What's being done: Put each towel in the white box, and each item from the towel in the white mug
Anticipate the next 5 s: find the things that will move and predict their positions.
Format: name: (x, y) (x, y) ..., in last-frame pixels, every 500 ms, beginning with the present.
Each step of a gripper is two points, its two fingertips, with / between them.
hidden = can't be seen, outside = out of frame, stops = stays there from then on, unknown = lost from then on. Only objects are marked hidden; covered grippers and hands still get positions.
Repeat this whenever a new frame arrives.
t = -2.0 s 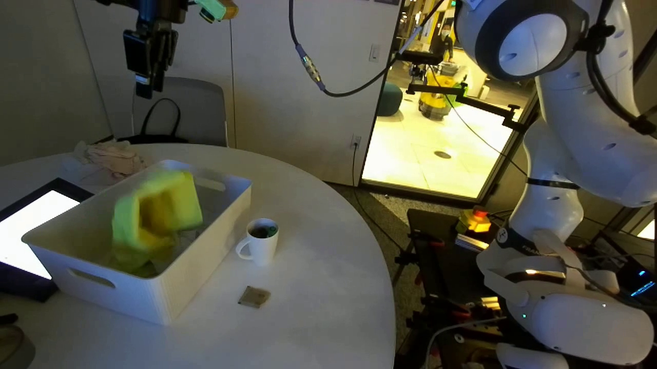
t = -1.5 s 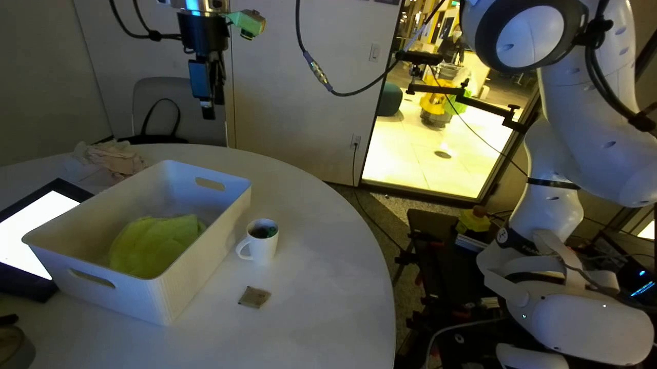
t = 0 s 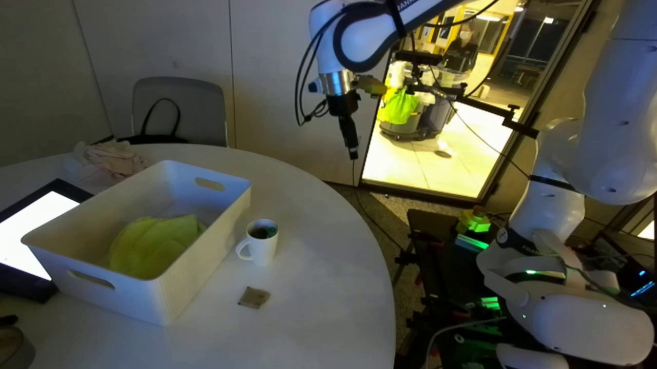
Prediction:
gripper: (349, 146)/(355, 158) (353, 200)/(361, 219) (349, 244)/(360, 271) (330, 262)/(342, 293) (300, 270)/(309, 305) (273, 280)/(278, 316) (261, 287)/(263, 322) (254, 286)/(253, 321) (254, 281)/(252, 313) stops

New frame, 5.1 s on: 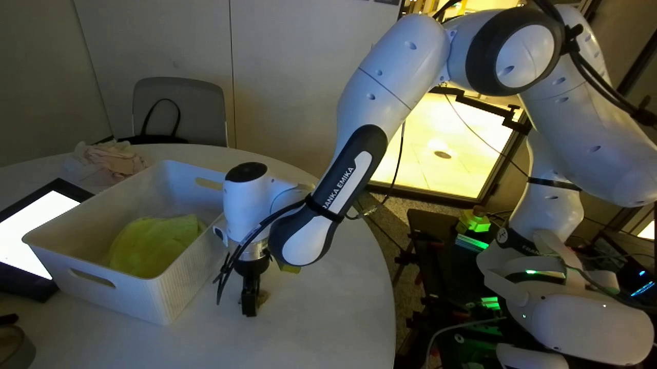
brown tea bag: (255, 297) (255, 297) (255, 296) (256, 293) (260, 290) (273, 277) (271, 256) (269, 231) (269, 212) (271, 211) (271, 218)
gripper: (256, 282)/(252, 313) (255, 281)/(250, 310) (252, 289)/(250, 307) (252, 297)/(252, 301) (256, 294)/(256, 298) (268, 282)/(268, 285) (266, 261)/(266, 264) (261, 234)/(261, 236) (263, 214)/(263, 216) (264, 212)/(264, 214) (264, 220)/(264, 223)

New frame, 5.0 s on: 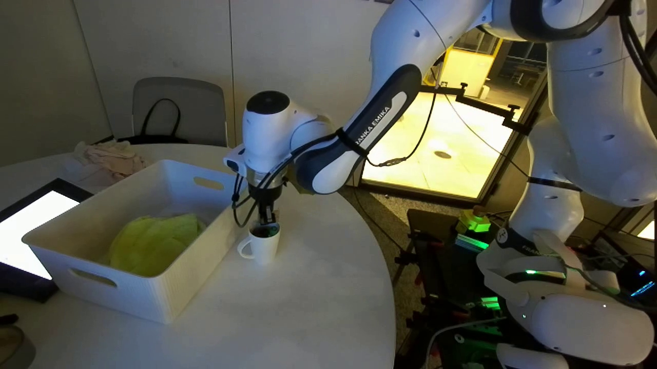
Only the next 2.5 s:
brown tea bag: (271, 218) (267, 225) (265, 231) stops
gripper: (264, 220)/(264, 223) (258, 227)/(259, 229) (257, 225)/(263, 238) (266, 194)/(278, 219) (320, 162)/(332, 188) (395, 143)/(411, 164)

